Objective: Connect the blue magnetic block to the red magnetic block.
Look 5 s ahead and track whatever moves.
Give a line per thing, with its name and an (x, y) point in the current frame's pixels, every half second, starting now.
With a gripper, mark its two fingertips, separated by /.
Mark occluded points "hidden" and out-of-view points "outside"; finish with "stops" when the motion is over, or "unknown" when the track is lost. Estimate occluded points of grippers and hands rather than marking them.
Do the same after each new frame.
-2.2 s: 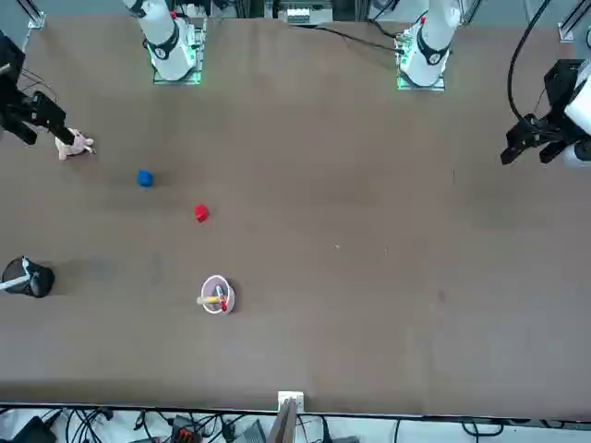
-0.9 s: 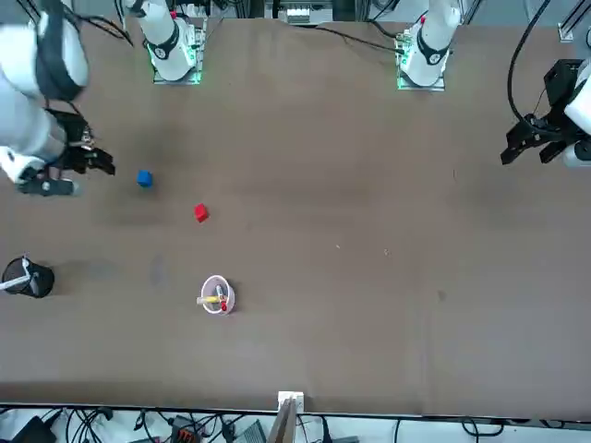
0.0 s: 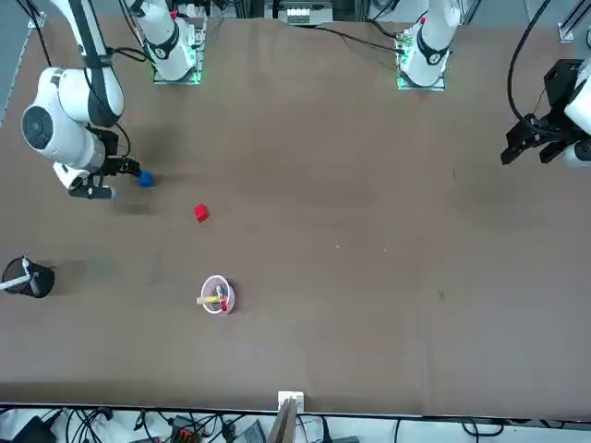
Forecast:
blue magnetic block: (145, 178) (147, 180) (147, 180) (145, 180) (144, 188) (142, 198) (161, 204) (167, 209) stops
left gripper: (139, 174)/(113, 174) (146, 178)/(123, 178) (151, 178)/(131, 180) (152, 179)/(136, 180) (152, 187)/(136, 188) (151, 197)/(135, 198) (169, 203)/(153, 204) (175, 208)/(160, 209) (174, 208)/(159, 209) (173, 209)/(158, 210) (177, 213)/(154, 213)

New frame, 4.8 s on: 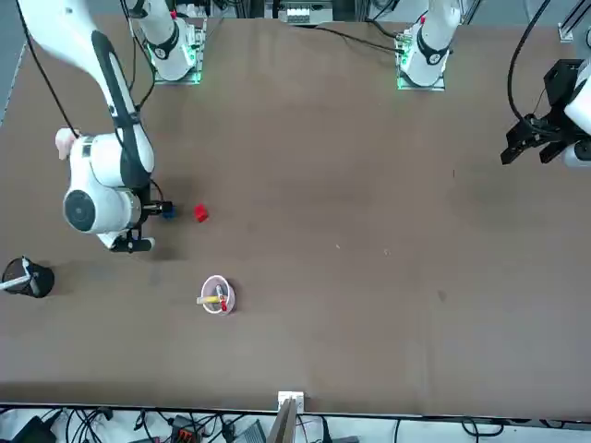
left gripper: (173, 209)/(157, 210) (192, 208)/(170, 214) (210, 203)/(189, 216) (213, 204)/(192, 218) (212, 207)/(193, 218) (211, 208)/(196, 218) (210, 210)/(197, 216) (210, 212)/(195, 213) (209, 214)/(193, 210) (204, 213)/(192, 214) (197, 211)/(190, 220)

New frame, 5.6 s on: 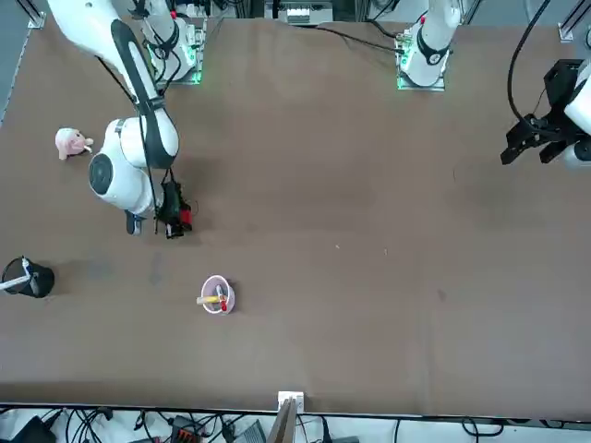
red magnetic block: (184, 217) (184, 216) (182, 213) (181, 210) (180, 211) (178, 211) (178, 211) (177, 208) (177, 206) (176, 209) (177, 212)
left gripper: (189, 209)/(187, 228) (190, 208)/(187, 227) (188, 204)/(186, 224) (187, 202)/(185, 221) (187, 202)/(184, 222) (184, 203)/(182, 222) (184, 202)/(182, 222) (184, 200)/(182, 220) (183, 197)/(181, 217) (182, 197)/(180, 225) (172, 199)/(176, 229)

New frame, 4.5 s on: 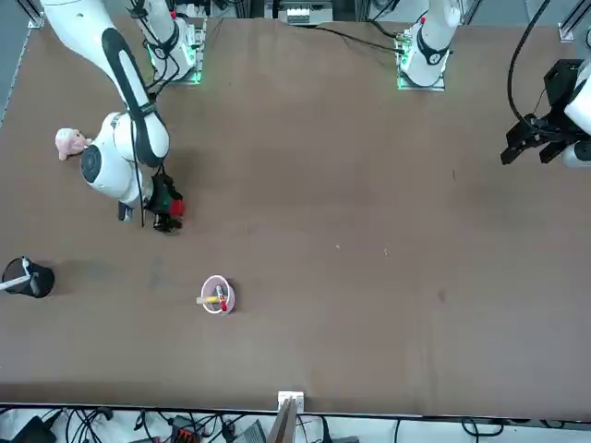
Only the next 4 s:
left gripper: (182, 197)/(180, 225) (172, 199)/(176, 229) (152, 204)/(161, 224) (122, 200)/(131, 210) (85, 177)/(94, 192) (66, 171)/(91, 181) (54, 154)/(93, 153) (50, 139)/(91, 135) (51, 137)/(91, 131)

